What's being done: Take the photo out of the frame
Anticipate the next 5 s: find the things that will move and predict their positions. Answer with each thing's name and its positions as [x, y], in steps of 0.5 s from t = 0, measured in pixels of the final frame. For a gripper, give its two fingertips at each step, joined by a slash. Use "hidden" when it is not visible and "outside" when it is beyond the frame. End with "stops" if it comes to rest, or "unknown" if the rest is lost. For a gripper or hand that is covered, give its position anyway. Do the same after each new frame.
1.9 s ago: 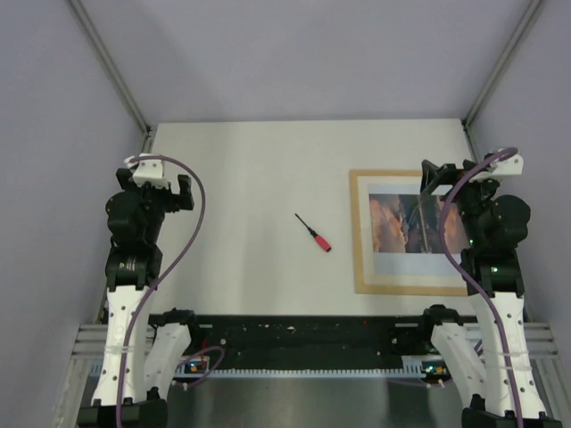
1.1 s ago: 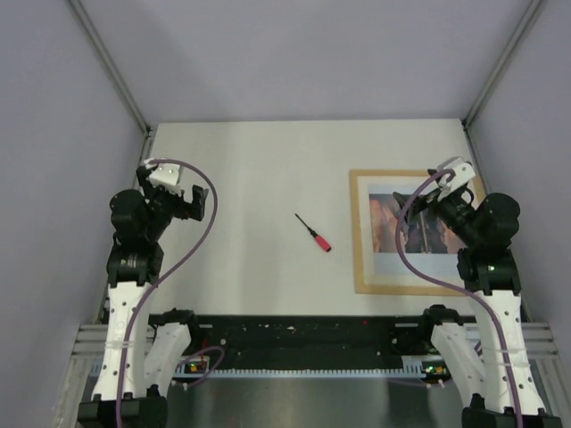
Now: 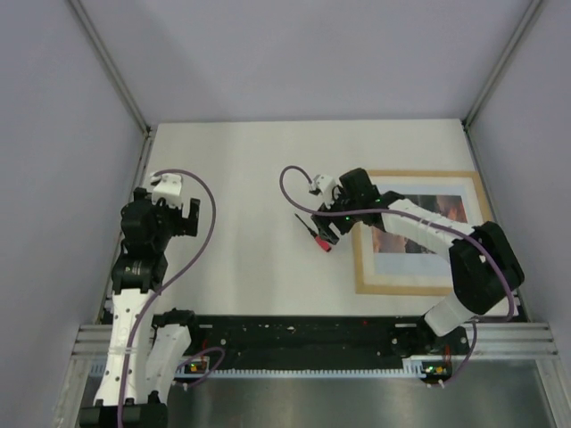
red-handled screwdriver: [314, 234] [314, 234] [309, 234] [259, 220] [221, 219] [210, 232] stops
robot's left gripper: [159, 203]/[193, 210] [154, 206]/[188, 211] [145, 207]/[180, 208] [133, 208]/[170, 205] [132, 209]/[168, 205] [131, 209]/[167, 205] [131, 209]/[167, 205] [133, 207]/[169, 204] [174, 199]/[206, 210] [217, 196]/[242, 214] [218, 196]/[243, 214]
robot's right gripper: [320, 237]/[333, 219] [316, 250]/[326, 236] [319, 242]/[320, 241] [278, 219]/[280, 217] [217, 235]/[219, 234] [216, 240]/[218, 239] [208, 241]/[224, 231] [217, 233]/[238, 217] [303, 235]/[318, 209] [363, 277]/[367, 245] [373, 292]/[374, 265]

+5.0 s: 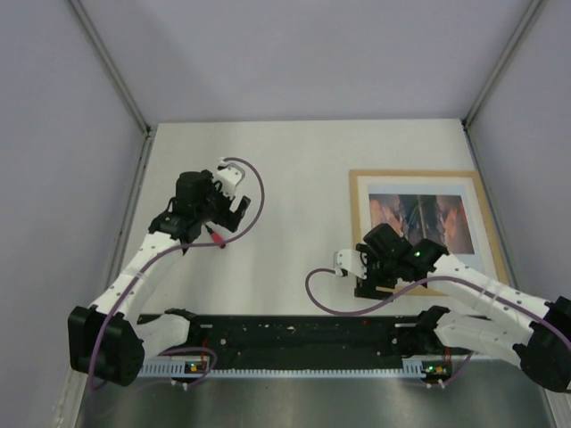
wooden picture frame: [424, 232] [424, 232] [424, 231] [424, 230] [425, 228] [424, 226] [418, 224] [407, 229] [400, 229] [398, 225] [400, 217]
robot's left gripper: [218, 196]/[243, 214] [218, 198]/[243, 215] [218, 198]/[243, 216] [225, 195]/[248, 216] [254, 189]/[269, 217] [292, 212]/[292, 243] [301, 225]/[300, 256] [311, 224]/[311, 256] [325, 223]/[323, 254] [324, 215]/[323, 247] [328, 209]/[330, 241]
robot's right gripper: [373, 293]/[373, 265] [370, 294]/[371, 273] [367, 291]/[368, 275] [365, 282]/[365, 281] [367, 279]/[367, 278] [363, 274]/[363, 273] [355, 266]/[355, 265] [342, 270]/[342, 269] [336, 268]/[336, 267] [338, 266]/[338, 265] [338, 248]/[337, 247]

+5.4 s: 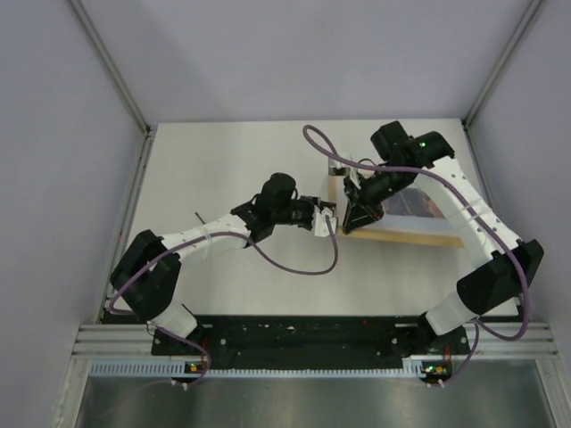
wooden picture frame: [401, 210] [416, 207] [428, 203] [432, 200] [434, 198] [434, 195] [430, 184] [410, 156] [372, 131] [334, 118] [327, 119]
robot's left gripper: [335, 209]/[334, 215] [337, 205]/[337, 215] [344, 202]/[345, 212] [344, 202]/[345, 212] [347, 199]/[349, 209] [344, 196]/[345, 206] [315, 180]/[324, 209] [251, 160]/[269, 187] [242, 169]/[262, 194] [234, 162]/[253, 182] [239, 165]/[253, 181]
robot's right gripper: [342, 230]/[342, 229] [341, 231]/[339, 220] [343, 227]/[343, 198] [363, 214]/[368, 175] [396, 222]/[401, 185] [404, 203]/[404, 200] [399, 181]/[400, 177] [379, 129]/[381, 126] [356, 112]/[359, 108] [343, 97]/[346, 94] [338, 93]/[341, 91]

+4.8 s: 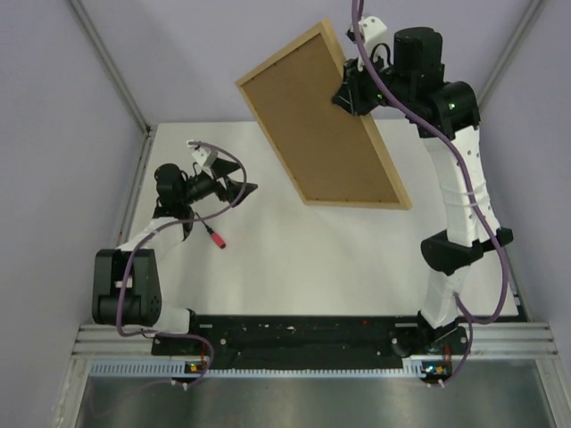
wooden picture frame: [323, 123] [347, 128] [361, 154] [343, 190] [327, 200] [326, 204] [324, 209] stops
red-handled screwdriver: [211, 232] [211, 232] [211, 232] [211, 232] [211, 232] [211, 232] [211, 232] [211, 232] [211, 232] [211, 232] [224, 218]
robot's left gripper: [240, 165]/[255, 184] [238, 162]/[252, 178] [237, 168]/[251, 185] [236, 180]/[251, 197] [237, 190]/[252, 206] [238, 196]/[252, 212] [226, 190]/[245, 205] [166, 197]/[194, 201] [113, 227]/[144, 219] [111, 238]/[142, 229] [112, 237]/[143, 227]
robot's right gripper: [332, 97]/[335, 95] [380, 81]/[383, 81] [402, 126]/[404, 128] [388, 165]/[389, 167] [368, 171]/[370, 173] [366, 176]/[382, 187] [380, 171]/[405, 177] [290, 177]/[311, 159] [225, 223]/[240, 205] [215, 234]/[229, 219] [214, 243]/[223, 233]

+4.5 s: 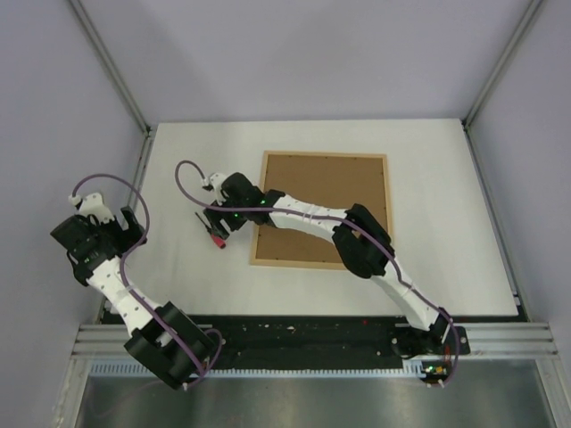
red-handled screwdriver: [211, 232] [225, 217] [238, 202] [251, 187] [294, 187] [306, 203] [309, 233] [301, 241] [293, 237] [287, 234] [286, 235]
robot's left gripper: [111, 238]/[142, 228] [112, 236]/[143, 227] [112, 234]/[143, 225] [149, 201]/[174, 204] [234, 160]/[246, 168] [269, 179]/[278, 185] [244, 198]/[260, 202] [238, 216]/[251, 220] [239, 220]/[250, 224] stops
robot's right gripper: [214, 235]/[228, 220] [214, 242]/[222, 234] [217, 242]/[218, 242] [266, 197]/[266, 196] [315, 212]/[315, 210] [326, 207]/[327, 206] [328, 235]/[328, 233] [318, 241]/[318, 239] [307, 236]/[307, 235] [301, 234]/[301, 232] [301, 236]/[301, 234]

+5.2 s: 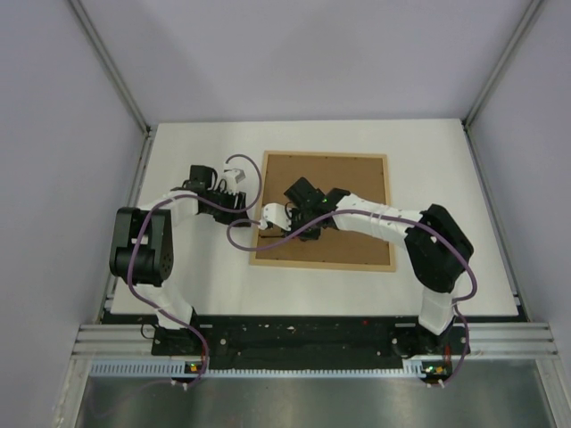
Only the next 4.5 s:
robot's left gripper: [239, 221]/[250, 224] [240, 221]/[251, 225] [240, 222]/[251, 225] [241, 222]/[251, 226] [241, 222]/[252, 226] [245, 225]/[253, 228] [250, 227]/[250, 227] stops
robot's right gripper: [302, 236]/[302, 235] [300, 233]/[300, 232] [304, 233]/[304, 232] [304, 235]/[304, 233] [301, 235]/[301, 233] [299, 236]/[299, 235] [292, 233]/[292, 231] [259, 219]/[260, 218] [268, 228]/[268, 228] [301, 248]/[305, 224]

